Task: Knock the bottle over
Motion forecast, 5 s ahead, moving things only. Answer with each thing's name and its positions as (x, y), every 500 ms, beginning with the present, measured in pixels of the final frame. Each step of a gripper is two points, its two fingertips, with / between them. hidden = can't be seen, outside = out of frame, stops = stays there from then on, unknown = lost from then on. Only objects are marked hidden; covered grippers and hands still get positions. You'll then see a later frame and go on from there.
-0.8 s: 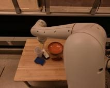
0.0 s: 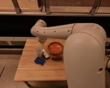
robot's right gripper: (47, 40)/(42, 50) (47, 40)/(42, 50) (47, 40)/(42, 50) (45, 44)/(40, 54) (49, 51)/(43, 61) (59, 57)/(52, 68) (60, 58)/(52, 69) (67, 67)/(58, 74) (72, 65)/(64, 71) (77, 62)/(69, 68) (77, 57)/(70, 63)

